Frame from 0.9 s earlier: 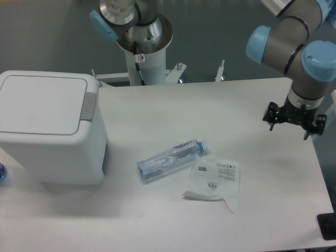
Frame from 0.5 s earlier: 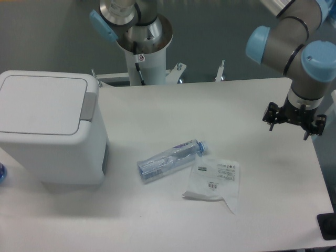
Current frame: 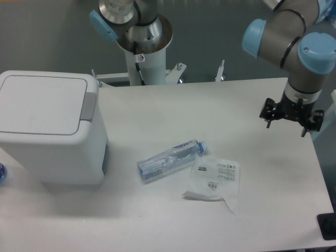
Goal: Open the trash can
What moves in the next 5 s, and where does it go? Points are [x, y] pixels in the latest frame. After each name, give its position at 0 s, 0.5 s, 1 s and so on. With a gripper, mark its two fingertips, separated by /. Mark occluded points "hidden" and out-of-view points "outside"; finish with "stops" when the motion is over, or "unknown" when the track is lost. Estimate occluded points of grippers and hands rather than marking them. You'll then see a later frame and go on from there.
gripper: [304, 132]/[271, 124] [279, 135]/[247, 127] [229, 152]/[196, 143] [189, 140]/[153, 130] [151, 118]/[114, 111] [124, 108]/[87, 98] [127, 115]/[91, 106] [130, 117]/[94, 109] [134, 118]/[97, 111] [187, 110]/[150, 106] [242, 142]/[207, 135]

